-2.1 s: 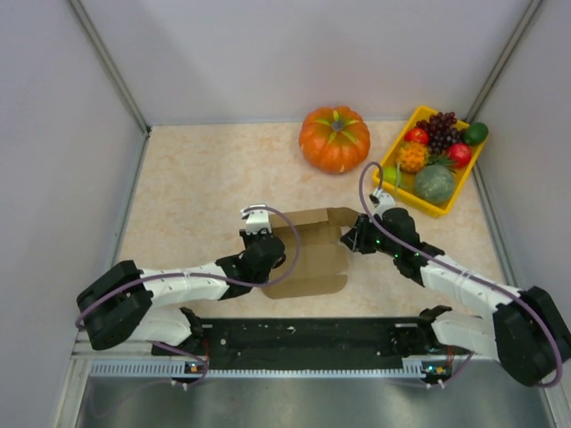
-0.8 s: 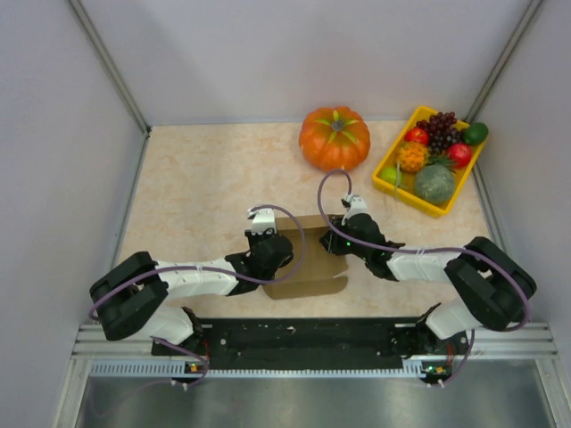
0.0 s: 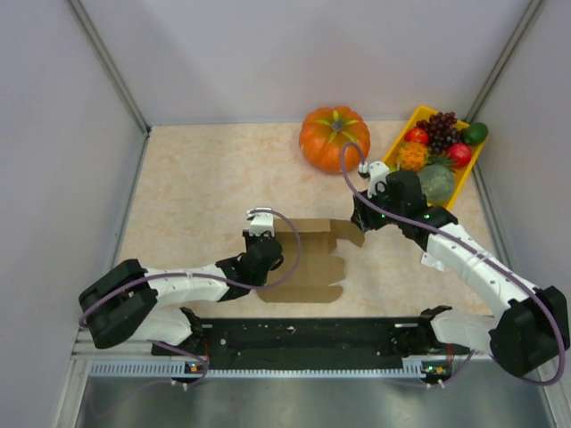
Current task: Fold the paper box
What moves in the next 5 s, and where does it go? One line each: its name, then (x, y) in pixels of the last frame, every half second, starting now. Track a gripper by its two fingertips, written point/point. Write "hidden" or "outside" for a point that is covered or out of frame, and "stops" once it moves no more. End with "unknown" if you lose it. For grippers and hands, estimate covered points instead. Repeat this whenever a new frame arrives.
robot's right gripper: (352, 218)/(364, 212) (340, 228)/(347, 220) (339, 226)/(339, 226) (337, 231)/(341, 230) (326, 243)/(336, 236) (322, 247)/(331, 237) (326, 240)/(332, 234) (336, 241)/(340, 239) (333, 242)/(344, 235) (323, 231)/(331, 225) (325, 220)/(326, 220)

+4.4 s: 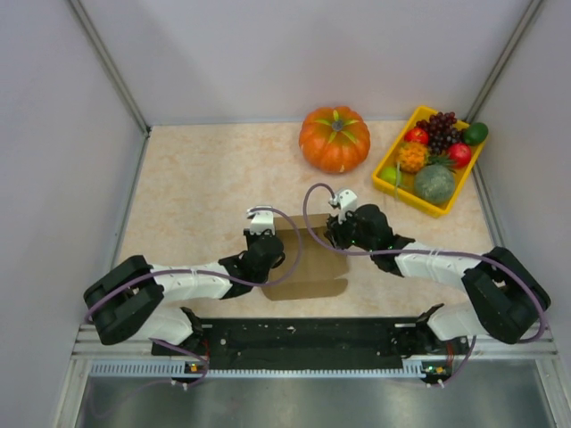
robot's left gripper: (267, 232)/(267, 232) (266, 232)/(266, 232) (261, 232)/(261, 232) (264, 232)/(264, 232) (259, 231)/(259, 231) (261, 232)/(261, 232) (263, 230)/(263, 230) (258, 231)/(271, 230) (242, 226)/(270, 224) (260, 231)/(271, 227) (255, 236)/(272, 232)
robot's right gripper: (325, 233)/(333, 227) (327, 221)/(327, 221) (323, 221)/(323, 221) (327, 225)/(328, 225) (321, 225)/(323, 225) (326, 247)/(352, 237) (326, 220)/(349, 213) (321, 224)/(345, 220) (318, 212)/(337, 212) (318, 220)/(330, 221) (320, 226)/(336, 226)

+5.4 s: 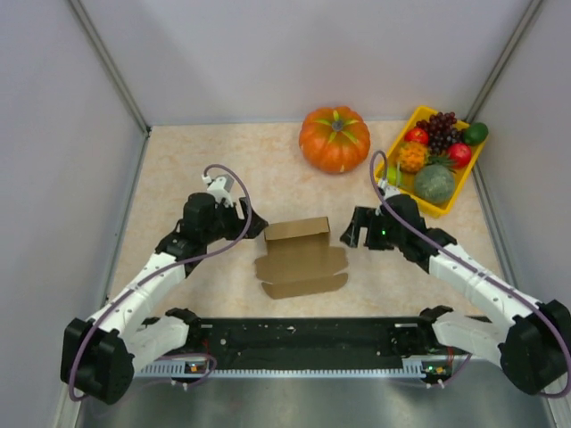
brown cardboard box: (301, 258) (300, 255) (294, 244) (289, 237) (278, 233) (277, 239) (282, 239) (278, 227) (274, 222) (268, 224) (267, 226)
small white packet: hidden (434, 259) (434, 259) hidden (434, 259) (434, 259) (434, 259) (433, 259) (422, 256) (390, 254) (324, 246)
robot's left gripper: (247, 224)/(266, 223) (283, 250)/(298, 261) (306, 270)/(319, 296) (304, 260)/(307, 267) (303, 235)/(303, 235) (271, 203)/(271, 203) (253, 203)/(253, 203) (248, 188)/(248, 188) (244, 191)/(244, 191) stops
robot's right gripper: (342, 238)/(366, 240) (338, 278)/(347, 282) (334, 265)/(334, 265) (331, 262)/(338, 267) (363, 220)/(390, 228) (379, 227)/(409, 237) (410, 235)/(437, 254) (421, 243)/(447, 260) (420, 249)/(432, 257) (389, 248)/(393, 250) (296, 243)/(298, 241)

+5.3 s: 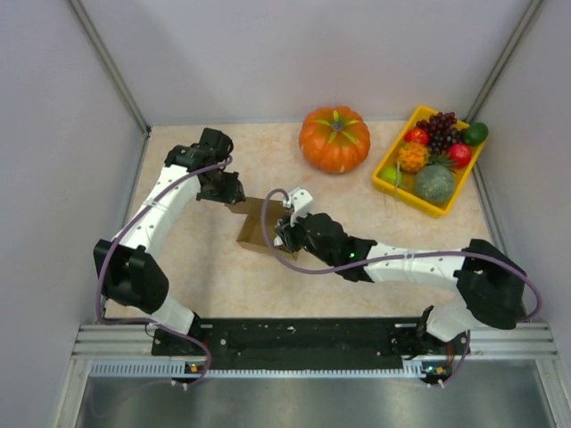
brown cardboard box: (266, 227) (267, 226) (269, 225) (269, 223) (269, 217) (270, 220) (270, 221) (272, 221) (275, 222) (279, 223) (281, 223)
small white packet: (280, 241) (271, 239) (262, 238) (256, 237) (255, 236) (255, 236) (255, 236) (257, 239) (263, 246) (269, 253) (272, 256)
robot's left gripper: (242, 199)/(242, 199) (242, 202)/(242, 202) (241, 200)/(241, 200) (229, 209)/(249, 186) (205, 224)/(231, 217) (207, 219)/(233, 209) (220, 222)/(231, 206) (238, 201)/(242, 196) (243, 196)/(244, 196) (241, 207)/(249, 205) (228, 216)/(250, 211)
robot's right gripper: (275, 228)/(279, 225) (289, 227)/(313, 209) (294, 229)/(310, 212) (305, 203)/(306, 202) (306, 219)/(319, 206) (306, 210)/(323, 203) (307, 205)/(321, 209) (306, 206)/(309, 208) (306, 193)/(306, 193) (308, 202)/(308, 202) (310, 200)/(310, 200)

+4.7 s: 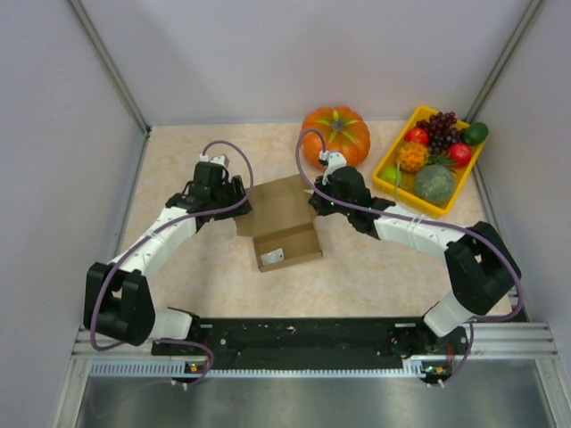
brown cardboard box: (281, 223) (281, 222) (282, 222) (282, 223) (279, 222) (277, 220) (278, 210) (282, 216) (287, 226) (290, 233) (289, 236)
small white packet: (272, 256) (272, 256) (272, 256) (268, 254) (262, 253) (261, 250) (267, 238) (271, 239) (274, 239) stops
robot's left gripper: (234, 212)/(250, 208) (230, 217)/(245, 213) (244, 215)/(244, 215) (244, 208)/(244, 208) (242, 210)/(242, 210) (241, 208)/(241, 208) (245, 198)/(245, 198) (251, 206)/(251, 206) (253, 215)/(253, 215) (262, 230)/(262, 230) (255, 239)/(255, 239)
robot's right gripper: (309, 201)/(309, 201) (310, 200)/(310, 200) (310, 201)/(310, 201) (313, 205)/(315, 204) (309, 205)/(313, 202) (310, 206)/(310, 205) (311, 190)/(311, 190) (316, 203)/(316, 203) (317, 212)/(318, 212) (321, 226)/(322, 226) (321, 246)/(343, 241)

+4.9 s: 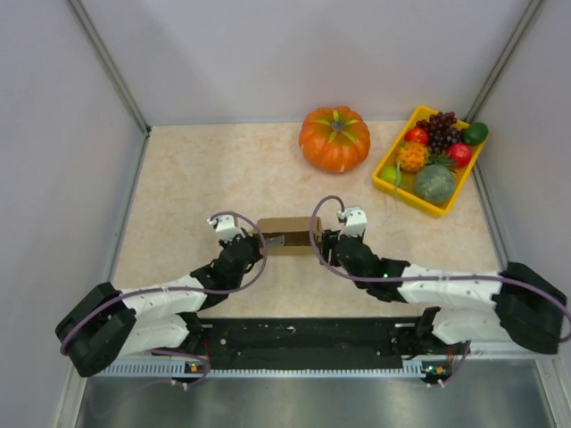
brown cardboard box: (289, 236) (286, 233) (290, 235) (291, 245) (291, 249) (291, 249) (293, 249) (297, 251) (294, 251) stops
robot's left gripper: (256, 239)/(256, 239) (252, 240)/(252, 240) (257, 240)/(257, 240) (257, 257)/(269, 257) (269, 228)/(271, 228) (258, 236)/(274, 235) (261, 245)/(275, 243) (247, 254)/(268, 253) (261, 246)/(274, 244) (251, 250)/(268, 245) (243, 256)/(258, 246)
robot's right gripper: (319, 243)/(338, 239) (324, 227)/(346, 227) (273, 212)/(284, 215) (275, 233)/(285, 235) (285, 242)/(296, 241) (317, 256)/(334, 251) (318, 261)/(334, 257) (325, 256)/(347, 247) (317, 252)/(328, 251) (323, 254)/(344, 246) (319, 252)/(341, 239)

